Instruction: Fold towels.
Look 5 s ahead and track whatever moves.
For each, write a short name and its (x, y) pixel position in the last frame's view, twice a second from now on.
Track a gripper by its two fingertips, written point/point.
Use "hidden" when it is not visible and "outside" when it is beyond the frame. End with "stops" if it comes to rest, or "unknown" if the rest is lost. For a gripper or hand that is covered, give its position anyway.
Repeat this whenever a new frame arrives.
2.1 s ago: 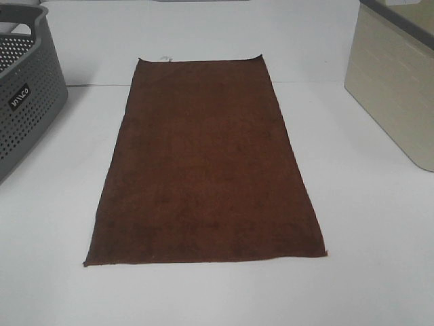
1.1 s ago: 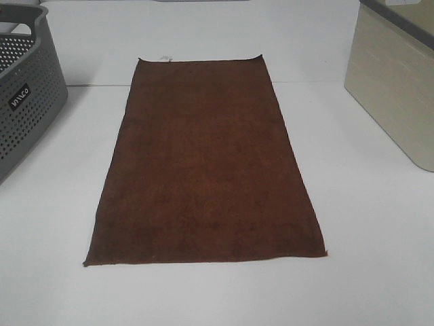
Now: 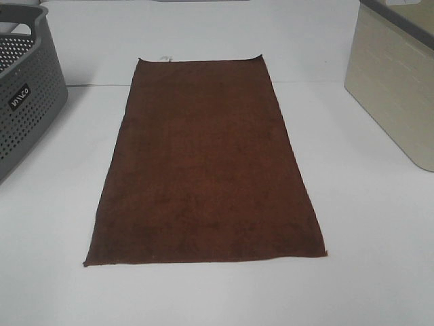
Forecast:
left gripper: outside outside outside outside outside (9, 196)/(0, 221) (33, 201)/(17, 225) (68, 208)/(44, 231) (104, 216)/(70, 237) (109, 218)/(84, 234) (110, 220)/(97, 230)
right gripper: outside outside outside outside outside (393, 208)/(433, 228) (369, 209)/(409, 227) (332, 210)/(374, 225) (296, 211)/(338, 224) (292, 215)/(321, 224) (293, 218)/(308, 225)

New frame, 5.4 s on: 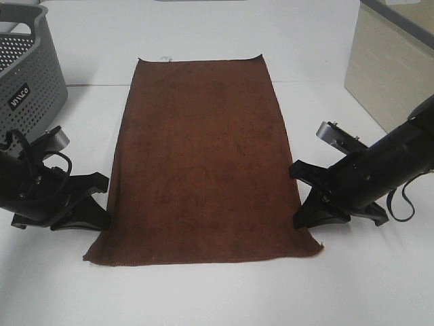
brown towel: (203, 168) (201, 193) (203, 216) (200, 201) (201, 170) (202, 140) (202, 135) (202, 133) stops
left gripper: (111, 221)/(107, 226) (81, 248)/(78, 255) (62, 308)/(58, 315) (76, 257)/(72, 264) (104, 175)/(100, 181) (132, 93)/(128, 97) (136, 81)/(125, 86) (140, 74)/(120, 81) (145, 74)/(116, 83) (142, 91)/(110, 102) (132, 117)/(97, 131)
right gripper: (294, 221)/(297, 226) (313, 243)/(317, 250) (335, 298)/(339, 307) (320, 228)/(323, 236) (297, 156)/(300, 162) (273, 84)/(277, 88) (267, 77)/(278, 82) (262, 74)/(281, 80) (256, 73)/(285, 81) (258, 84)/(291, 94) (263, 105)/(300, 120)

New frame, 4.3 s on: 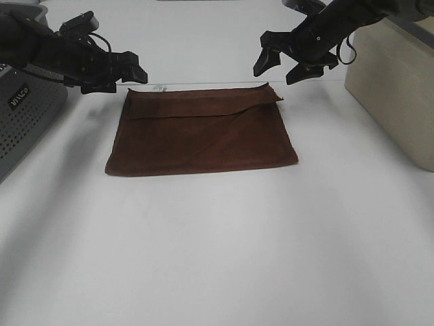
brown towel: (202, 132) (202, 132) (202, 132) (202, 132) (202, 132) (200, 132) (201, 141) (199, 154) (197, 168) (196, 162) (196, 150)
left gripper: (147, 79)/(116, 89) (137, 105)/(103, 118) (127, 129)/(91, 144) (126, 140)/(89, 153) (137, 145)/(108, 156) (126, 154)/(117, 157) (115, 165)/(111, 167) (107, 172)/(103, 175) (101, 177)/(97, 181) (105, 161)/(101, 164) (114, 137)/(104, 142)
right gripper: (255, 74)/(287, 82) (260, 95)/(296, 108) (265, 116)/(303, 133) (266, 134)/(302, 148) (266, 133)/(297, 144) (269, 144)/(278, 146) (283, 152)/(287, 151) (290, 162)/(294, 161) (292, 172)/(296, 172) (287, 158)/(291, 158) (279, 138)/(285, 139)

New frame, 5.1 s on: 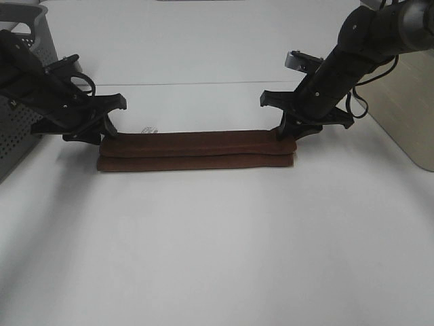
brown towel: (196, 151) (196, 151) (196, 151) (178, 149) (161, 147) (179, 149) (198, 151) (200, 151) (200, 151) (202, 151) (204, 151)
left gripper: (117, 135)/(101, 141) (130, 130)/(89, 143) (132, 141)/(98, 155) (109, 129)/(90, 138) (87, 117)/(82, 120) (164, 109)/(146, 118) (242, 101)/(209, 116) (216, 70)/(173, 87) (171, 59)/(123, 76) (145, 66)/(96, 80) (141, 74)/(92, 84)
right gripper: (278, 137)/(285, 139) (268, 129)/(309, 138) (268, 128)/(309, 137) (269, 126)/(311, 134) (271, 125)/(313, 132) (273, 118)/(317, 126) (276, 111)/(320, 119) (243, 99)/(283, 117) (196, 107)/(231, 131) (182, 122)/(212, 149) (210, 127)/(241, 154)

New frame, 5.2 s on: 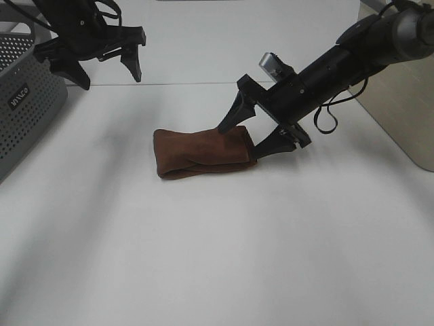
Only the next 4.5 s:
left gripper: (139, 81)/(88, 89) (91, 36)/(28, 35) (31, 12)/(0, 7) outside outside outside outside outside outside outside
right gripper: (220, 131)/(253, 156) (284, 103)/(331, 114) (354, 100)/(408, 105) (407, 159)/(433, 170) outside outside outside outside outside outside

